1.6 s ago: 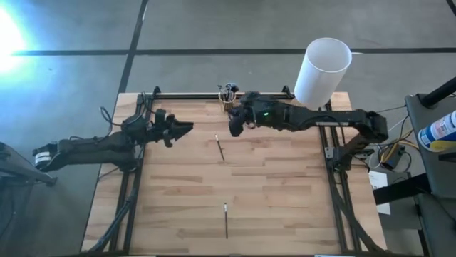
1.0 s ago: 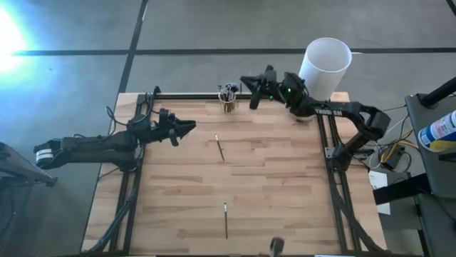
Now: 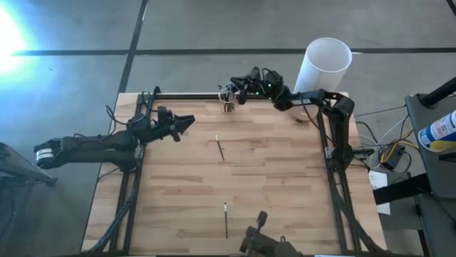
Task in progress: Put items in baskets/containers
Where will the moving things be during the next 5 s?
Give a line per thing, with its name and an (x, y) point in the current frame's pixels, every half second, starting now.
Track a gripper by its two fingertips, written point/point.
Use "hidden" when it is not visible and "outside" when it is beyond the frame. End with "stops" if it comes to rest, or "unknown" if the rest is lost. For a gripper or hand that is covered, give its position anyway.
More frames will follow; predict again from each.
robot's left gripper: (194, 116)/(195, 118) (194, 117)/(195, 119) (196, 121)/(197, 123) (203, 125)/(203, 125) (215, 123)/(215, 123) (225, 126)/(225, 126) (223, 141)/(224, 140) (212, 135)/(217, 134) (214, 137)/(219, 137) (217, 138)/(217, 138) (231, 142)/(231, 142)
robot's right gripper: (231, 79)/(231, 79) (231, 86)/(232, 83) (235, 116)/(235, 116) (256, 131)/(256, 131) (264, 134)/(264, 134) (264, 137)/(264, 137) (264, 141)/(264, 141) (264, 141)/(264, 141) (264, 139)/(264, 139) (263, 150)/(263, 150) (252, 158)/(253, 158)

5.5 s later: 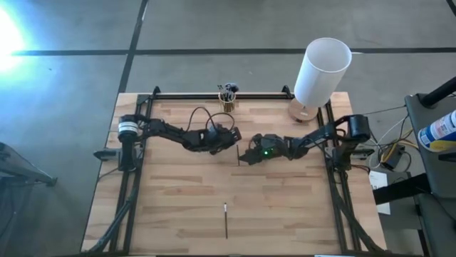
black makeup brush: (237, 151) (242, 152) (241, 153) (238, 145) (231, 110) (225, 88) (224, 89) (225, 94) stops
robot's left gripper: (237, 140)/(237, 140) (239, 139)/(239, 139) (240, 139)/(240, 139) (232, 132)/(233, 131) (205, 127)/(205, 127) (198, 129)/(198, 129) (198, 130)/(198, 130) (199, 132)/(199, 132) (199, 141)/(199, 141) (202, 162)/(203, 162) (220, 187)/(220, 187)
robot's right gripper: (238, 158)/(241, 158) (239, 146)/(242, 146) (238, 145)/(238, 145) (237, 142)/(237, 142) (230, 106)/(231, 105) (219, 79)/(219, 79) (218, 86)/(219, 86) (221, 92)/(224, 89) (234, 113)/(234, 113) (256, 145)/(256, 145) (267, 146)/(267, 146)

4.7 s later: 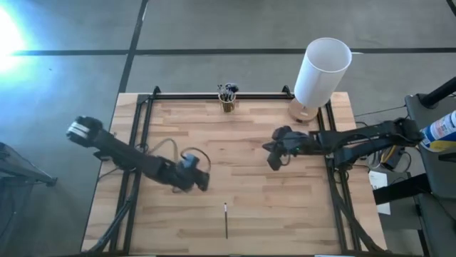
black makeup brush: (226, 221) (226, 221) (226, 221) (224, 221) (217, 224) (209, 228) (207, 228) (207, 228) (207, 228) (206, 228) (210, 216)
robot's left gripper: (209, 174)/(210, 175) (223, 193)/(223, 193) (224, 202)/(230, 203) (224, 204)/(227, 205) (225, 200)/(225, 200) (228, 189)/(228, 189) (217, 209)/(220, 211) (216, 214)/(221, 217) (215, 215)/(218, 217) (214, 212)/(214, 212) (220, 193)/(220, 193)
robot's right gripper: (262, 147)/(262, 147) (269, 146)/(269, 146) (269, 147)/(269, 147) (269, 149)/(269, 149) stops

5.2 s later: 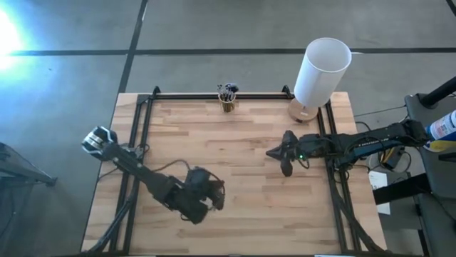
black makeup brush: (212, 208) (233, 174) (237, 156) (230, 144) (229, 122) (227, 100) (227, 89) (227, 92) (227, 94) stops
robot's left gripper: (223, 182)/(223, 182) (233, 158)/(233, 158) (237, 141)/(237, 141) (227, 130)/(227, 130) (216, 127)/(216, 130) (206, 133)/(206, 133) (204, 132)/(204, 132) (204, 133)/(204, 133) (204, 134)/(204, 134) (203, 135)/(203, 135) (195, 129)/(195, 129)
robot's right gripper: (266, 154)/(266, 154) (257, 161)/(256, 159) (237, 152)/(236, 147) (227, 142)/(227, 142) (226, 130)/(226, 130) (227, 99)/(227, 99) (221, 80)/(221, 80) (220, 86)/(221, 85) (222, 88)/(222, 88) (223, 112)/(223, 112) (261, 129)/(261, 129)

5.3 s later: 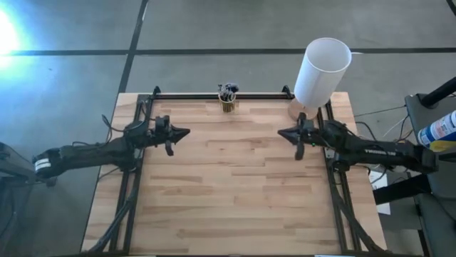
robot's left gripper: (190, 130)/(190, 130) (184, 133)/(184, 133) (178, 131)/(178, 131) stops
robot's right gripper: (277, 132)/(277, 132) (287, 134)/(287, 134) stops

